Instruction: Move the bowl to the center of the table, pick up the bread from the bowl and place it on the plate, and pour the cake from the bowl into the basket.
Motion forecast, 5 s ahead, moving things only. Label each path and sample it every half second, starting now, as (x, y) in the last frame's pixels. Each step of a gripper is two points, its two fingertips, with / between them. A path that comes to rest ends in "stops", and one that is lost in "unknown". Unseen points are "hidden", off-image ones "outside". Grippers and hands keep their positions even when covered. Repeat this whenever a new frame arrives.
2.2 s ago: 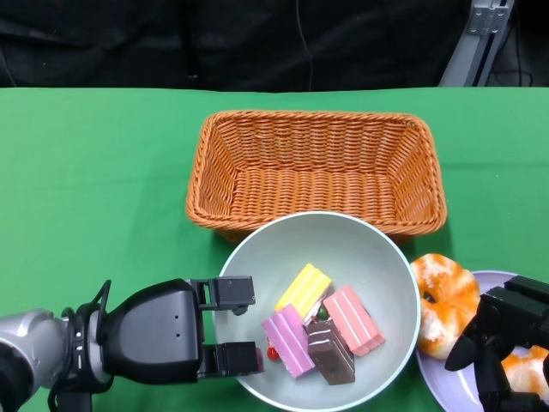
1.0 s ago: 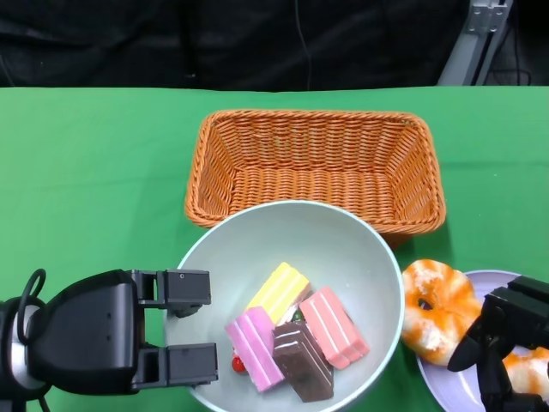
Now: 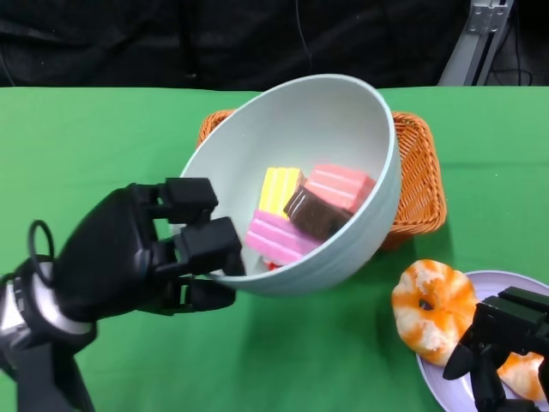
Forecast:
pale blue bowl: (287, 185) (312, 166) (325, 157) (330, 139) (337, 116) (345, 96) (335, 94) (314, 103) (300, 101) (298, 86) (298, 69)
yellow cake slice: (281, 196) (300, 184) (308, 183) hidden hidden hidden hidden hidden (294, 198) stops
magenta cake slice: (281, 241) (306, 214) (312, 203) hidden hidden hidden hidden hidden (252, 198) stops
chocolate cake slice: (317, 215) (339, 184) (346, 161) (345, 144) hidden hidden hidden hidden hidden hidden hidden
salmon pink cake slice: (340, 189) (358, 167) (365, 163) hidden hidden hidden hidden (251, 153) hidden hidden hidden
left gripper: (234, 295)/(238, 271) (273, 267)/(278, 230) (294, 239)/(297, 191) (300, 204)/(296, 155) (307, 171)/(293, 130) (317, 143)/(292, 116) (299, 130)/(276, 113) (268, 121)/(253, 116) (244, 110)/(238, 107) (234, 95)/(232, 94) (227, 79)/(228, 81)
right gripper: (445, 377)/(546, 391) (441, 381)/(540, 396) (439, 388)/(537, 404) (436, 393)/(534, 409) (436, 394)/(533, 410) (435, 396)/(532, 410) (437, 398)/(534, 410) (437, 399)/(534, 410) stops

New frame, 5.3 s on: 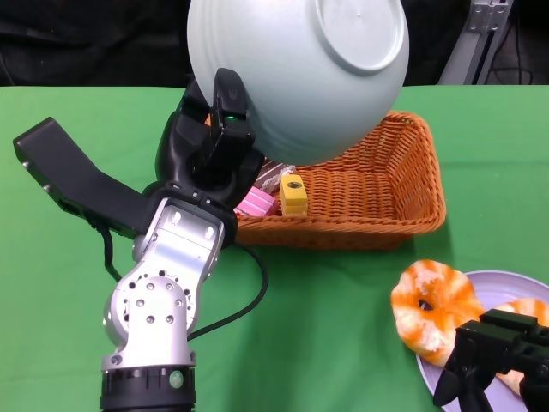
pale blue bowl: (298, 58) (296, 96) (294, 134) (293, 172) (283, 210) (274, 248) (263, 281) (247, 295) (230, 310) (222, 314) (216, 317)
left gripper: (223, 70)/(225, 73) (230, 129)/(226, 114) (238, 189)/(228, 155) (245, 248)/(230, 196) (234, 291)/(231, 256) (223, 334)/(232, 316) (213, 371)/(232, 366) (207, 381)/(229, 378) (200, 391)/(227, 389) (196, 398)/(243, 349) (191, 404)/(264, 296)

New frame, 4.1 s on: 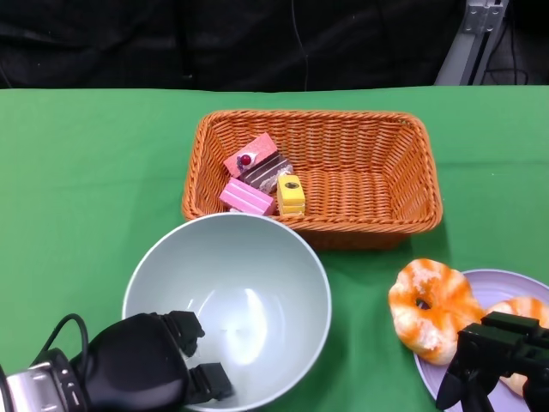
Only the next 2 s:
pale blue bowl: (226, 312) (221, 315) (215, 318) stops
left gripper: (199, 393)/(226, 391) (195, 399)/(247, 338) (190, 405)/(269, 285) (205, 371)/(257, 297) (220, 336)/(246, 308)
right gripper: (438, 408)/(533, 410) (436, 403)/(532, 410) (434, 399)/(531, 410) (409, 389)/(482, 410) (383, 379)/(434, 410)

